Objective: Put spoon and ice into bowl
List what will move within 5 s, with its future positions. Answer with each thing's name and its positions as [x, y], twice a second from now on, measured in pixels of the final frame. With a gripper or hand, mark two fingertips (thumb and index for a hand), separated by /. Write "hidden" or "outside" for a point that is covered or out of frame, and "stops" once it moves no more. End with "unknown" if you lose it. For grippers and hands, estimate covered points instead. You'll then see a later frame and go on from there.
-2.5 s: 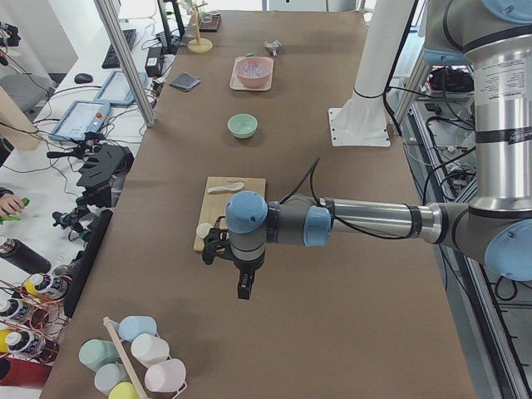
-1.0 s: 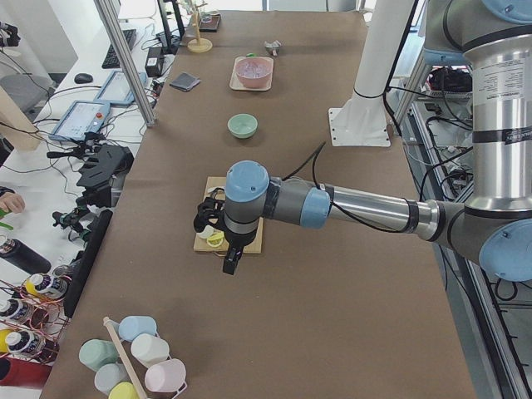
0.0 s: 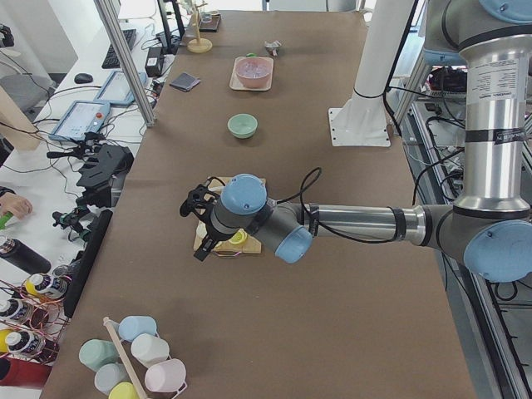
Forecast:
white spoon: hidden hidden hidden hidden hidden [227, 187] [227, 187] [226, 173] [224, 158] [227, 143] [236, 129]
robot's left gripper: [201, 252]/[219, 228] [202, 218]/[217, 197] [203, 208]/[212, 187] [210, 202]/[215, 183] [217, 199]/[219, 182] [220, 198]/[222, 183] [221, 196]/[222, 186] [220, 191]/[221, 187] [218, 169]/[218, 166] [223, 140]/[222, 137] [233, 125]/[233, 122]
robot's right gripper: [267, 3]/outside [255, 24]/[248, 19] [251, 44]/[248, 37] [253, 54]/[251, 44] [254, 57]/[251, 47] [254, 57]/[252, 47] [254, 57]/[252, 47] [254, 57]/[252, 48] [254, 61]/[251, 51] [251, 69]/[248, 58] [248, 72]/[245, 60]

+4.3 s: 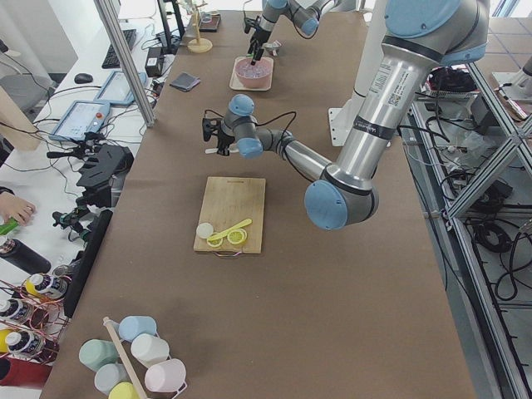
white spoon: [224, 150] [232, 135] [239, 122] [237, 125] [235, 128] hidden hidden hidden hidden hidden hidden
human hand: [9, 220]/[24, 224] [9, 220]/[23, 223] [9, 220]/[22, 221] [8, 222]/[23, 222] [7, 223]/[23, 222] [9, 224]/[24, 223] [10, 225]/[24, 225] [8, 224]/[19, 224] [4, 221]/[11, 221] outside outside
robot's left gripper: [219, 153]/[219, 150] [229, 129]/[228, 126] [236, 125]/[235, 122] [238, 127]/[237, 119] [235, 127]/[235, 111] [214, 157]/[222, 140] [210, 175]/[220, 157] stops
robot's right gripper: [252, 66]/[250, 55] [249, 71]/[246, 60] [248, 72]/[245, 60] [248, 72]/[244, 61] [246, 71]/[245, 60] [246, 72]/[246, 61] [246, 74]/[247, 64] [245, 76]/[246, 68] stops

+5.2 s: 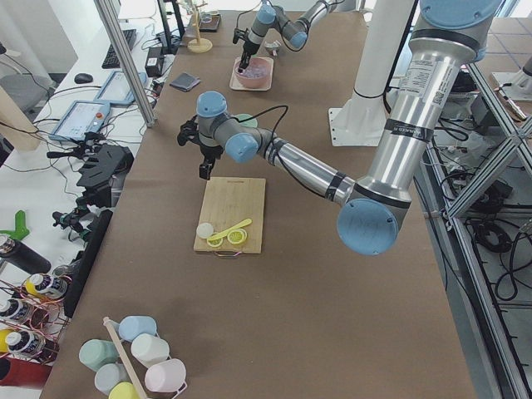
clear ice cube: [240, 71] [241, 77] [241, 83] [243, 97] [246, 113] [247, 120] [248, 126] stops
robot's left gripper: [207, 179]/[217, 160] [189, 199]/[204, 180] [175, 261]/[193, 236] [188, 301]/[205, 271] [200, 307]/[215, 276] [202, 308]/[217, 277] [206, 310]/[220, 279] [216, 315]/[229, 284] [231, 309]/[236, 277] [234, 304]/[238, 272] [234, 303]/[238, 271]
robot's right gripper: [240, 73]/[240, 70] [236, 75]/[236, 72] [239, 83]/[239, 80] [242, 99]/[242, 96] [245, 116]/[245, 112] [250, 124]/[250, 121] [249, 126]/[250, 117] [238, 113]/[240, 102] [230, 78]/[232, 69] [236, 42]/[235, 33] [256, 17]/[253, 7]

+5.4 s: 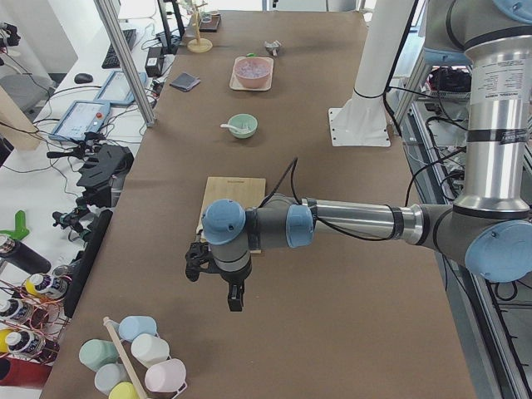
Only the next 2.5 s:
robot's left gripper: [239, 304]/[242, 272] [243, 298]/[246, 267] [244, 290]/[248, 258] [247, 290]/[251, 259] stops
robot's right gripper: [275, 8]/outside [286, 9]/[285, 1] stops

